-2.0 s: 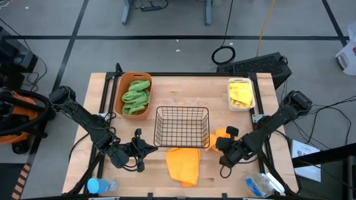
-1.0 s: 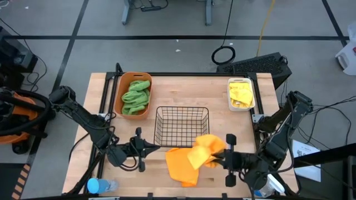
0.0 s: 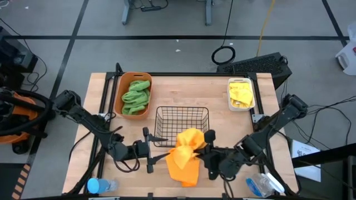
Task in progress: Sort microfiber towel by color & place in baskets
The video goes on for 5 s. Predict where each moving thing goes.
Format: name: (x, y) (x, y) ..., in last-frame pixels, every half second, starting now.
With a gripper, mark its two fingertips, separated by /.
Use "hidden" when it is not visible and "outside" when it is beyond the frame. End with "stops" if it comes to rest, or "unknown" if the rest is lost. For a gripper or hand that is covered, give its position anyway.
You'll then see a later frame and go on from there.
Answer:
orange microfiber towel: (189, 147) (187, 135) (186, 126) (184, 128) (183, 130) (183, 131) stops
robot's left gripper: (169, 140)/(170, 154) (171, 139)/(173, 152) (169, 143)/(171, 156) (169, 144)/(170, 157) (169, 144)/(170, 157) (169, 144)/(170, 157) (169, 144)/(170, 157) (170, 152)/(169, 165) (176, 168)/(174, 178) (180, 172)/(179, 179) (172, 168)/(172, 174)
robot's right gripper: (193, 153)/(193, 153) (186, 143)/(186, 142) (187, 130)/(187, 129) (185, 130)/(185, 130) (185, 129)/(185, 128) (184, 130)/(185, 129) (184, 137)/(186, 131) (188, 144)/(189, 137) (199, 171)/(199, 164) (197, 181)/(196, 174) (197, 182)/(193, 173)

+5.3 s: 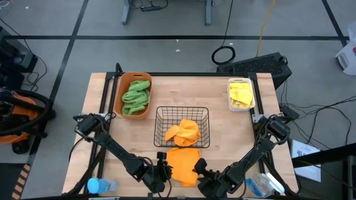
orange microfiber towel: (184, 166) (184, 166) (184, 166) (184, 165) (185, 166) (187, 168) (188, 172) (189, 176) (189, 163) (188, 149) (184, 128)
robot's left gripper: (172, 168)/(172, 173) (172, 167)/(172, 172) (170, 164)/(170, 170) (173, 161)/(173, 167) (177, 166)/(177, 171) (180, 168)/(179, 173) (178, 175)/(177, 181) (175, 174)/(174, 180) (174, 172)/(173, 178) (170, 159)/(170, 165) (161, 145)/(161, 150)
robot's right gripper: (197, 179)/(193, 171) (197, 175)/(192, 169) (198, 176)/(193, 169) (193, 174)/(188, 167) (189, 173)/(184, 166) (188, 173)/(187, 172) (188, 175)/(188, 175) (186, 177)/(186, 177) (185, 169)/(185, 169) (187, 152)/(187, 152) (185, 127)/(185, 127)

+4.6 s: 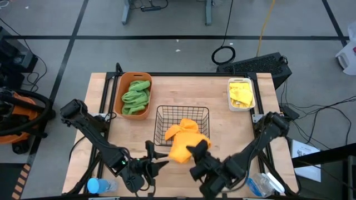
orange microfiber towel: (188, 147) (182, 128) (172, 124) (174, 128) (176, 129) stops
robot's left gripper: (169, 155)/(169, 161) (159, 142)/(159, 148) (154, 141)/(155, 146) (153, 140)/(155, 145) (154, 141)/(155, 146) (154, 142)/(155, 147) (154, 142)/(155, 148) (154, 144)/(155, 149) (154, 144)/(155, 149) (155, 145)/(156, 151) (156, 146)/(157, 152)
robot's right gripper: (187, 147)/(187, 147) (183, 126)/(183, 126) (172, 117)/(172, 117) (173, 123)/(173, 123) (176, 128)/(176, 125) (180, 134)/(181, 125) (174, 130)/(175, 129) (173, 130)/(174, 130) (179, 135)/(179, 135) (188, 133)/(188, 133) (189, 133)/(189, 133)

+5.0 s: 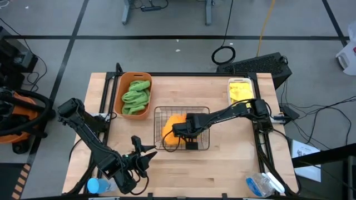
black wire basket: (182, 128) (180, 119) stops
robot's left gripper: (156, 146)/(157, 152) (158, 143)/(159, 148) (158, 143)/(159, 148) (158, 143)/(159, 148) (163, 144)/(163, 150) (167, 138)/(167, 138) (173, 139)/(173, 140) (167, 137)/(167, 137) (158, 133)/(158, 133) (153, 131)/(153, 132) (149, 130)/(149, 130)
robot's right gripper: (189, 133)/(189, 133) (189, 131)/(189, 131) (190, 136)/(190, 136) (191, 137)/(191, 137) (193, 139)/(193, 139) (201, 143)/(201, 143) (209, 141)/(209, 141) (214, 140)/(214, 140) (215, 139)/(215, 139) (216, 136)/(216, 136) (215, 136)/(215, 136)

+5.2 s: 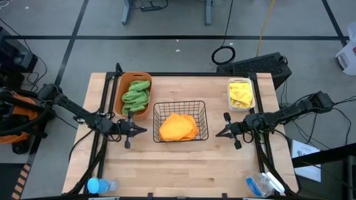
robot's left gripper: (147, 131)/(147, 131) (144, 131)/(144, 131) (140, 128)/(140, 128) (137, 127)/(137, 127) (137, 125)/(137, 125) stops
robot's right gripper: (215, 136)/(215, 136) (216, 137)/(216, 137) (216, 138)/(216, 138) (216, 138)/(216, 138) (215, 132)/(215, 132) (214, 130)/(214, 130) (216, 131)/(216, 131) (220, 130)/(220, 130) (223, 131)/(223, 131) (225, 128)/(225, 128) (225, 125)/(225, 125)

